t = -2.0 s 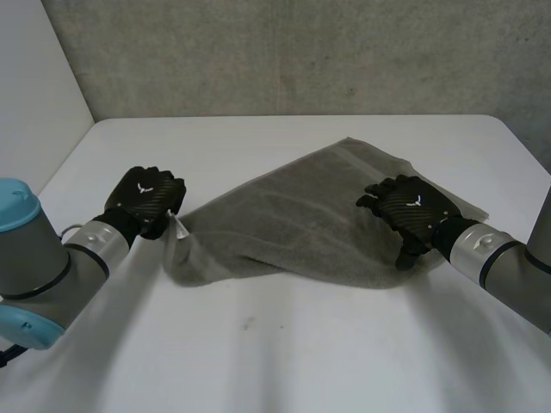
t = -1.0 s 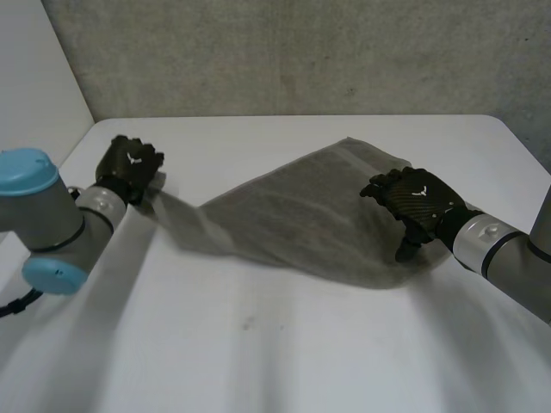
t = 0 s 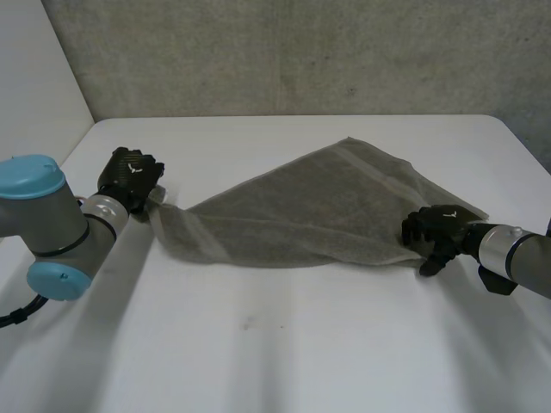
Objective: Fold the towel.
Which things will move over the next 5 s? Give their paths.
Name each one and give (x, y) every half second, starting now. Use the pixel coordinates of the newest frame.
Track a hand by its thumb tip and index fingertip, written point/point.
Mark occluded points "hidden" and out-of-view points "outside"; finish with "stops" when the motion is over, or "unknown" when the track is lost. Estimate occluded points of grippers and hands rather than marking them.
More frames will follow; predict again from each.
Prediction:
grey towel: (316, 213) (313, 204) (331, 220) (319, 252) (317, 254) (317, 255) (295, 260) (299, 159) (272, 171) (269, 211) (270, 219)
left robot hand: (149, 198)/(159, 180) (138, 182)/(147, 163) (129, 170)/(136, 157) (133, 196)/(147, 124) (232, 304)/(261, 224) (257, 287)/(273, 245) (207, 261)/(218, 236) (196, 99)/(205, 78) (174, 155)/(185, 136) (151, 228)/(176, 188) (199, 257)/(225, 206)
right robot hand: (424, 272)/(405, 241) (443, 181)/(433, 168) (425, 110)/(408, 95) (385, 179)/(374, 161) (384, 197)/(373, 177) (385, 212)/(371, 191) (383, 248)/(360, 229) (423, 93)/(405, 75) (377, 167)/(356, 146) (358, 246)/(337, 222) (355, 262)/(334, 236)

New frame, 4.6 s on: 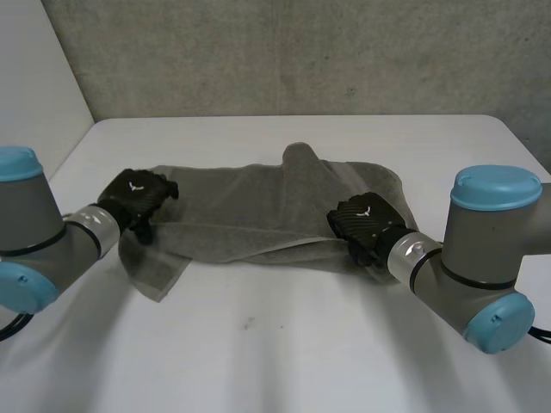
grey towel: (270, 219) (270, 219) (270, 219) (270, 219) (271, 219) (274, 219) (273, 216) (275, 212) (280, 207) (289, 155) (284, 110)
left robot hand: (147, 240)/(176, 194) (212, 262)/(237, 210) (241, 262)/(258, 209) (213, 236)/(218, 192) (180, 233)/(189, 199) (177, 236)/(190, 215) (172, 235)/(183, 214) (167, 240)/(178, 219) (162, 248)/(176, 227) (161, 260)/(173, 240) outside
right robot hand: (357, 259)/(337, 234) (354, 263)/(334, 237) (353, 264)/(334, 238) (353, 262)/(336, 237) (355, 265)/(336, 233) (376, 267)/(355, 216) (403, 266)/(387, 231) (427, 249)/(410, 223) (449, 222)/(425, 198) (451, 253)/(424, 232) outside

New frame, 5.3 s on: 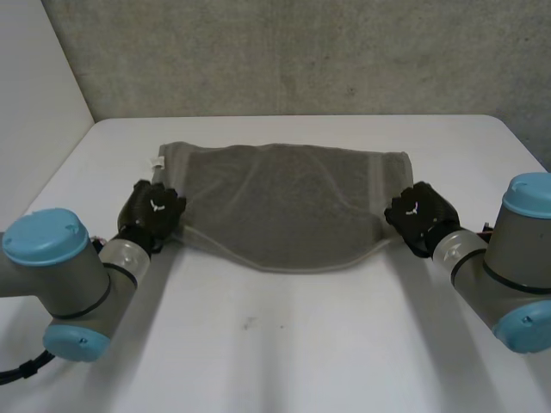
grey towel: (285, 204) (289, 203) (292, 217) (297, 215) (302, 213) (306, 214) (309, 219) (309, 222) (297, 224) (295, 230) (297, 231)
left robot hand: (170, 234)/(182, 212) (151, 249)/(165, 225) (145, 256)/(159, 235) (157, 224)/(169, 204) (168, 191)/(178, 173) (172, 188)/(184, 159) (165, 227)/(187, 171) (159, 256)/(188, 182) (153, 258)/(181, 183) (145, 262)/(173, 187) (189, 240)/(222, 163)
right robot hand: (412, 247)/(391, 222) (453, 240)/(433, 212) (456, 257)/(435, 232) (447, 231)/(430, 209) (438, 206)/(425, 186) (437, 205)/(427, 184) (450, 241)/(438, 214) (438, 248)/(426, 227) (327, 213)/(312, 198) (215, 251)/(197, 245) (352, 242)/(315, 176)

